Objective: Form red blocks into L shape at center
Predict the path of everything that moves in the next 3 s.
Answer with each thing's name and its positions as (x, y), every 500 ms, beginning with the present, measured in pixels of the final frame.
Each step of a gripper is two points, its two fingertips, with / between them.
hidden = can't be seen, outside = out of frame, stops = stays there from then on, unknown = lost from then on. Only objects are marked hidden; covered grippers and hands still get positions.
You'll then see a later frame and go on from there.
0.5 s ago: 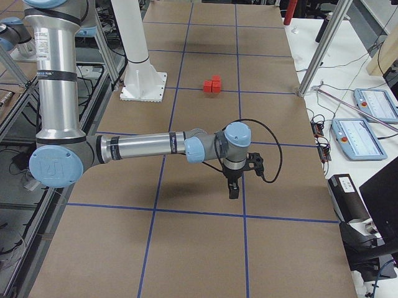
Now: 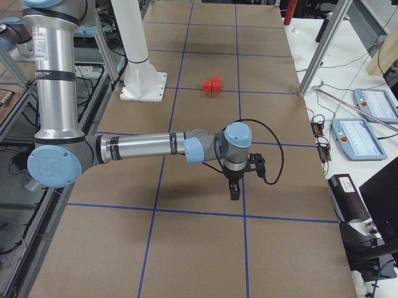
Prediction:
robot's right gripper: (230, 179)/(233, 199) (230, 179)/(233, 198) (230, 175)/(232, 195) (229, 177)/(229, 198) (226, 181)/(226, 202) (226, 181)/(225, 202) (220, 186)/(219, 207)

